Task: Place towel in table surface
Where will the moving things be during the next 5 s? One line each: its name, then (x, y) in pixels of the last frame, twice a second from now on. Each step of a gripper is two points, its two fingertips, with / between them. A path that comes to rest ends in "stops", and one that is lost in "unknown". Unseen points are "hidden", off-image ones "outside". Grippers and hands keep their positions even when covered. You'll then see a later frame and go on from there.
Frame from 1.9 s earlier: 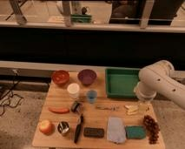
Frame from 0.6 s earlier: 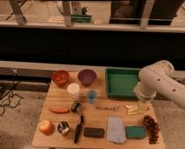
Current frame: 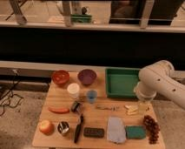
robot's right gripper: (141, 112)/(135, 90) (141, 112)/(135, 90) (141, 113)/(134, 91) (132, 119)/(124, 96) (125, 124)/(115, 103) (118, 130)/(109, 109) (118, 130)/(109, 109) (121, 130)/(114, 109) (127, 132)/(121, 112) (125, 139)/(118, 117) (123, 142)/(115, 120)

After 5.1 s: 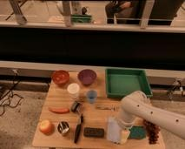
light blue-gray towel: (116, 130) (116, 130) (116, 130) (116, 132) (116, 133) (115, 134) (114, 134) (113, 133) (114, 128) (114, 124) (112, 126)
robot's right gripper: (123, 141)/(115, 120) (123, 141)/(115, 120) (123, 141)/(115, 120) (124, 142)/(115, 121) (122, 139)/(116, 126) (120, 137)/(117, 129) (118, 134)/(117, 131) (118, 131)/(117, 128) (119, 126)/(118, 123) (119, 123)/(118, 121) (118, 124)/(117, 121)

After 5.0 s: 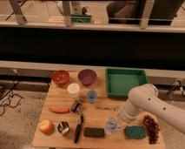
light blue-gray towel: (112, 126) (112, 126) (113, 127) (113, 129) (114, 130) (113, 132) (113, 133) (112, 134) (112, 135) (115, 133) (115, 133)
robot's right gripper: (118, 124)/(117, 121) (118, 125)/(117, 122) (118, 125)/(117, 122) (119, 126)/(118, 124) (119, 127)/(118, 125) (119, 130)/(118, 127) (118, 131)/(117, 129) (119, 135)/(115, 126) (122, 140)/(113, 121) stops

